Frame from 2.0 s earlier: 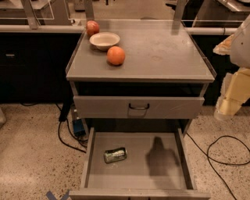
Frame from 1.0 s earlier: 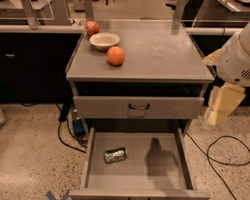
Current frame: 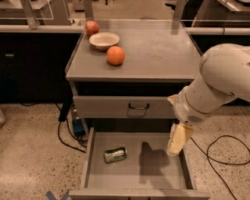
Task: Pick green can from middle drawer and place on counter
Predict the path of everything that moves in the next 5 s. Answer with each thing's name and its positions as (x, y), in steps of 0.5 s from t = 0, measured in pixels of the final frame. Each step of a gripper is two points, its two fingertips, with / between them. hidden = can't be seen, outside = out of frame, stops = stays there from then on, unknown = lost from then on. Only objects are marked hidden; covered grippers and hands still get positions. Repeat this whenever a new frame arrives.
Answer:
robot gripper: (171, 154)/(168, 99) (168, 156)/(164, 100) (164, 157)/(160, 102) (157, 159)/(153, 107) (150, 161)/(146, 112) (143, 163)/(139, 118) (141, 162)/(136, 119) (134, 163)/(128, 121) (129, 166)/(122, 126) (124, 172)/(118, 133) (122, 174)/(117, 136)

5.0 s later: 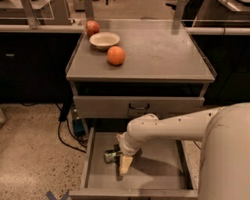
robot gripper: (122, 174)/(117, 136) (118, 172)/(113, 135) (117, 173)/(111, 137) (116, 175)/(110, 140) (114, 175)/(109, 143) (112, 173)/(109, 146) (111, 168)/(108, 150) (110, 168)/(108, 150) (111, 169)/(109, 150) (112, 169)/(110, 150) (116, 168)/(113, 149)

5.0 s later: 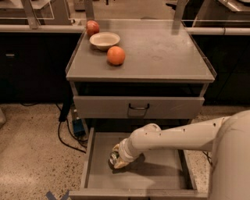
green can: (119, 157) (120, 153) (119, 145) (119, 142) (118, 137) (115, 131) (112, 125) (113, 108) (116, 89) (118, 75) (118, 73)
robot gripper: (116, 168)/(113, 149) (117, 165)/(114, 145) (116, 158)/(113, 136) (117, 156)/(114, 134) (115, 151)/(112, 128) (112, 145)/(110, 122) (109, 139)/(108, 115) (111, 122)/(108, 98) (114, 104)/(111, 79) (116, 91)/(113, 65) (117, 89)/(113, 63)

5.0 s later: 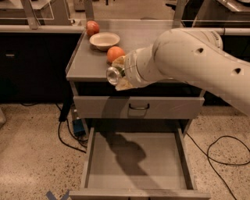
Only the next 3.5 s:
green can: (118, 73) (124, 65) (129, 56) (138, 65) (142, 67) (142, 67) (142, 68) (143, 70)
robot gripper: (117, 89)/(113, 63) (122, 79)/(119, 54) (128, 70)/(124, 45) (136, 78)/(133, 56) (137, 80)/(136, 59) (137, 80)/(136, 59) (137, 81)/(136, 59) (139, 92)/(136, 59)

